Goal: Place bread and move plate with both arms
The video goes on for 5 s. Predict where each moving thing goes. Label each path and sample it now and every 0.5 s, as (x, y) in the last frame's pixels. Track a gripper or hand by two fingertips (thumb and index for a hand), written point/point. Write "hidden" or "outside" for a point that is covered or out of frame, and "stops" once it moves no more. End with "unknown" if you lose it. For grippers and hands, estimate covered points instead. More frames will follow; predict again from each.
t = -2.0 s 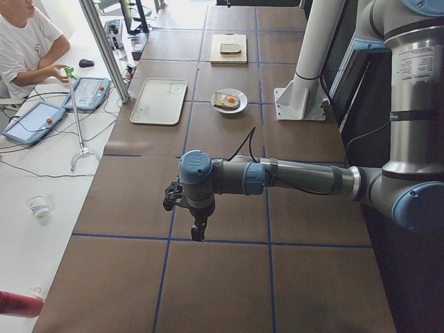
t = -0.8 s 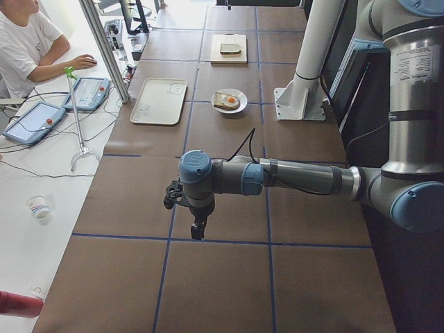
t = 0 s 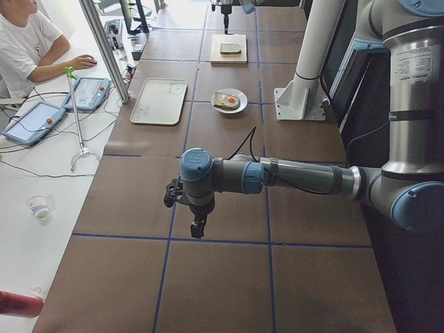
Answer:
plain bread slice: (230, 49) (230, 49) (230, 49) (230, 49) (230, 49) (230, 49) (230, 49) (230, 49) (223, 52) (221, 62) (224, 78)
hand on the right: (40, 65)/(40, 70) (39, 65)/(39, 70) (51, 56)/(53, 58) (87, 31)/(93, 27) (108, 25)/(115, 21) (109, 26)/(115, 22) (109, 26)/(115, 23) (108, 26)/(115, 23) (108, 27)/(114, 24) (108, 28)/(114, 26) (107, 31)/(113, 28)
robot's right gripper: (227, 36)/(227, 32) (229, 46)/(230, 43) (230, 48)/(231, 45) (231, 49)/(231, 47) (231, 48)/(232, 48) (232, 47)/(232, 47) (233, 47)/(233, 47) (233, 45)/(233, 45) (226, 45)/(226, 45) (218, 58)/(218, 58) (223, 78)/(223, 78)

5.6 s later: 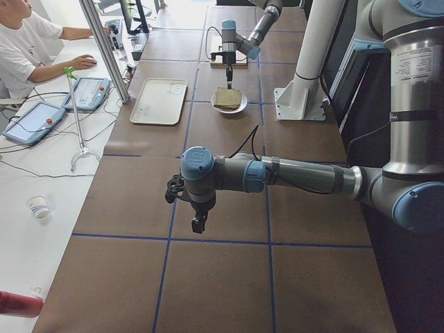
hand on the right: (106, 34)/(112, 31) (105, 34)/(111, 31) (104, 33)/(109, 31) (93, 29)/(97, 25) (72, 19)/(71, 14) (50, 9)/(45, 3) stops
robot's left gripper: (202, 229)/(210, 206) (202, 228)/(210, 205) (202, 228)/(210, 205) (202, 227)/(210, 204) (202, 227)/(210, 203) (201, 226)/(210, 203) (202, 208)/(207, 185) (209, 177)/(211, 156) (217, 145)/(215, 126) (225, 120)/(221, 103) (226, 116)/(221, 100)
robot's right gripper: (230, 90)/(230, 90) (229, 92)/(229, 92) (229, 91)/(229, 91) (229, 92)/(229, 92) (229, 93)/(229, 93) (229, 93)/(229, 93) (225, 85)/(224, 85) (214, 69)/(215, 68) (213, 53)/(213, 50) (214, 45)/(214, 42) (215, 45)/(214, 41)

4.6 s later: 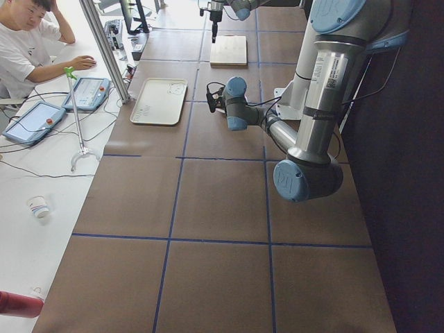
plain bread slice: (228, 98) (228, 98) (228, 98) (228, 98) (228, 97) (228, 97) (228, 97) (227, 96) (217, 93) (203, 88) (188, 84)
white plate: (229, 101) (229, 101) (229, 101) (229, 101) (229, 101) (229, 101) (229, 101) (228, 100) (219, 97) (205, 92) (190, 88)
toast with fried egg: (227, 101) (227, 101) (227, 101) (227, 101) (227, 101) (227, 101) (227, 101) (226, 100) (217, 97) (203, 92) (188, 89)
hand on the right: (48, 6)/(42, 1) (49, 6)/(45, 1) (50, 6)/(48, 1) (51, 6)/(50, 1) (54, 8)/(53, 2) (54, 8)/(54, 2) (53, 8)/(52, 1) (49, 13)/(44, 8) (49, 27)/(43, 24) (51, 45)/(46, 42) (54, 59)/(50, 58)
robot's left gripper: (226, 116)/(222, 100) (226, 117)/(221, 101) (228, 118)/(224, 103) (231, 117)/(228, 107) (231, 115)/(229, 108) (231, 115)/(229, 108) (231, 113)/(230, 108) (232, 112)/(231, 110) (231, 106)/(231, 105) (218, 99)/(218, 98) (193, 97)/(193, 97)
robot's right gripper: (214, 45)/(214, 41) (215, 44)/(215, 41) (215, 44)/(215, 41) (215, 44)/(215, 41) (215, 44)/(215, 41) (216, 44)/(215, 41) (216, 43)/(215, 40) (215, 42)/(215, 39) (215, 41)/(215, 38) (216, 39)/(216, 36) (219, 36)/(218, 33)

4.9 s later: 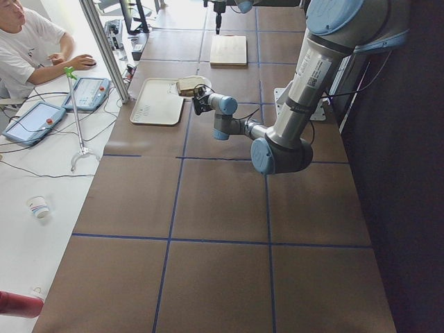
plain bread slice: (191, 84) (170, 87) (165, 90) (164, 93) stops
white plate: (194, 87) (173, 90) (168, 94) stops
toast with fried egg: (191, 88) (170, 91) (165, 94) stops
hand on the left: (87, 58)/(94, 58) (77, 49)/(83, 51) (46, 33)/(46, 34) (19, 20)/(13, 19) stops
hand on the right: (53, 60)/(48, 58) (63, 56)/(61, 61) (60, 58)/(58, 63) (55, 60)/(53, 65) stops
robot's left gripper: (197, 97)/(197, 97) (177, 98)/(177, 98) (174, 103)/(174, 103) (174, 106)/(173, 105) (173, 109)/(171, 103) (175, 113)/(170, 103) (168, 125)/(164, 112) (148, 152)/(147, 137) (134, 194)/(139, 178) (140, 227)/(148, 211) (171, 223)/(179, 206)
robot's right gripper: (218, 36)/(218, 33) (220, 33)/(220, 31) (221, 33)/(220, 30) (221, 33)/(220, 30) (221, 33)/(220, 30) (220, 32)/(220, 30) (218, 29)/(217, 26) (216, 21)/(215, 16) (216, 17)/(215, 12) (220, 12)/(219, 7) (228, 9)/(226, 4)

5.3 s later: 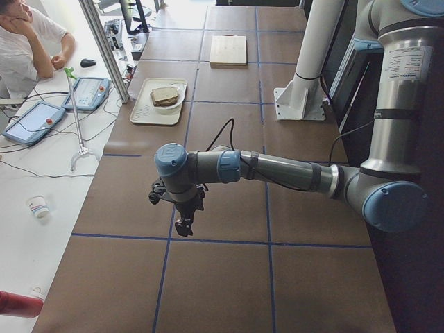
robot's left gripper: (191, 233)/(200, 212) (199, 232)/(207, 208) (198, 228)/(203, 204) (196, 228)/(202, 203) (196, 232)/(201, 208) (201, 230)/(204, 205) (203, 233)/(206, 208) (202, 236)/(206, 211) stops

